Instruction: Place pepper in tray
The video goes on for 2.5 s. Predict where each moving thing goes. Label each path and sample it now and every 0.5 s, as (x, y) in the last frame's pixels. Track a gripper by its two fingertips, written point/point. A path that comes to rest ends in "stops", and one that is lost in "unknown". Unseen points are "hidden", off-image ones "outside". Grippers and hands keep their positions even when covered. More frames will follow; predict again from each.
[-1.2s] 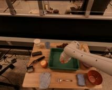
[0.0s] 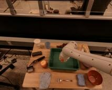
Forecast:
small red pepper: (62, 60) (63, 61) (63, 62) stops
robot's right gripper: (63, 60)/(59, 58) (65, 61)/(57, 57) (67, 61)/(56, 57) stops

